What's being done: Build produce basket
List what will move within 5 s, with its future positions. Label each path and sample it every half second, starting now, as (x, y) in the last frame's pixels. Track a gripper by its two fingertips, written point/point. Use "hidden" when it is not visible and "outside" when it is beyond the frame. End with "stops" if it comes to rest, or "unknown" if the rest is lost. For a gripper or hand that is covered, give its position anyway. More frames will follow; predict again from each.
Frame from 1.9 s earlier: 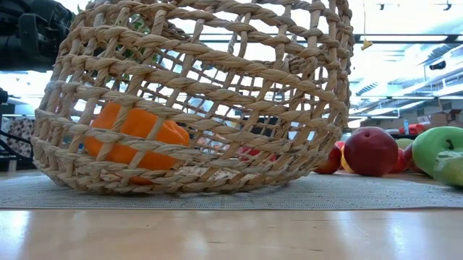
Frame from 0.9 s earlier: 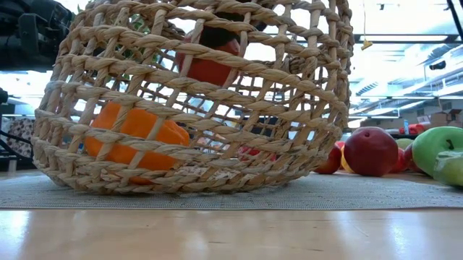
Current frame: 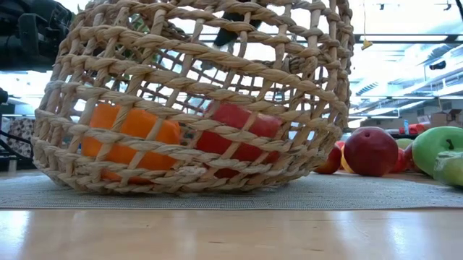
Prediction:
red bell pepper: (239, 140) (218, 140) (229, 142) stops
dark red plum: (371, 152) (371, 152) (371, 152) (371, 152) (373, 152) (370, 142) (359, 102) hidden hidden hidden hidden
robot's right gripper: (230, 21)/(222, 43) outside (327, 43)/(315, 54) (383, 118)/(352, 119) (392, 147)/(354, 138) (388, 155)/(353, 143) (373, 79)/(344, 80) outside outside outside outside

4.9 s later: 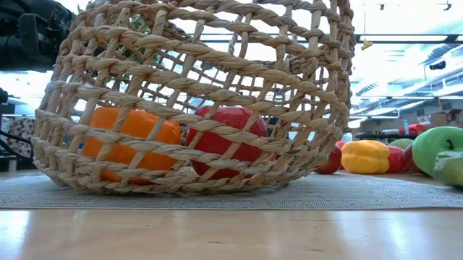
red bell pepper: (226, 142) (226, 142) (226, 142) (226, 142) (235, 141) stops
dark red plum: hidden hidden hidden hidden (246, 76) (237, 116) (219, 145) (211, 146) stops
long green vegetable: (456, 169) (456, 169) (456, 169) (456, 169) (456, 169) (456, 169) (456, 169) (455, 169) (452, 169) (429, 101) (401, 10)
robot's right gripper: outside outside outside outside (247, 13)/(228, 48) outside outside/(407, 48) outside/(428, 150) outside/(424, 175) outside/(430, 135) outside

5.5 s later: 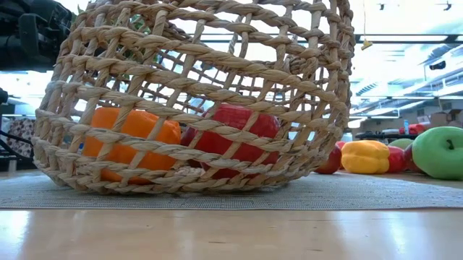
long green vegetable: hidden hidden hidden hidden (273, 6) (246, 31) (201, 153) stops
robot's right gripper: outside outside outside outside outside/(258, 6) (242, 60)/(234, 64) (249, 28)/(235, 44) outside (375, 96)/(351, 100) (324, 127)/(310, 127) (318, 165)/(307, 161)

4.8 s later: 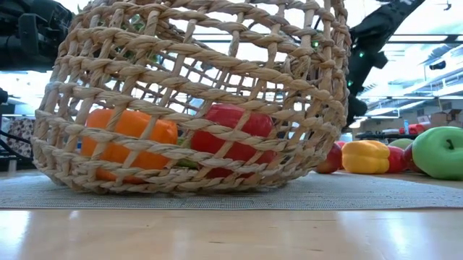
small red fruit: (326, 159) (333, 158) (324, 147) hidden hidden hidden hidden hidden hidden hidden (244, 20)
robot's right gripper: (315, 148)/(304, 146) (321, 172)/(311, 166) (319, 151)/(313, 148) (322, 67)/(316, 79) outside outside outside outside outside outside (218, 30)/(209, 38)

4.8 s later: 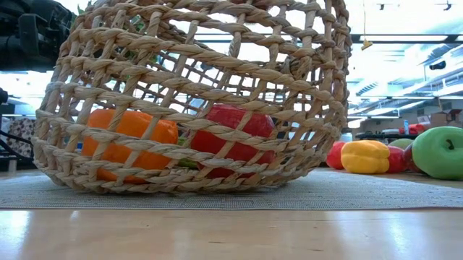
small red fruit: (252, 0) (232, 50) hidden hidden hidden hidden hidden hidden hidden hidden hidden
yellow bell pepper: (365, 157) (365, 157) (365, 157) (365, 157) (365, 157) (365, 157) (365, 157) (365, 156) (364, 156) (362, 154) (332, 102)
robot's right gripper: outside/(224, 9) (194, 70)/(190, 72) (198, 102)/(195, 98) outside/(224, 12) outside (272, 58)/(273, 71) (302, 105)/(308, 115) (337, 134)/(354, 140) (345, 144)/(363, 144) (344, 154)/(359, 153) (315, 93)/(328, 102)

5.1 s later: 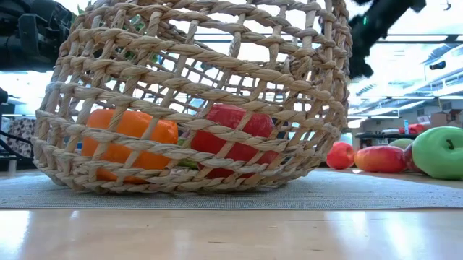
yellow bell pepper: (326, 90) (311, 6) hidden hidden hidden hidden hidden (197, 23) (236, 57) (267, 86) (285, 135)
robot's right gripper: (312, 77)/(324, 88) outside outside outside outside outside outside/(246, 6) outside/(207, 34) (221, 31)/(230, 64) (244, 11)/(253, 60) (328, 4)/(335, 32)

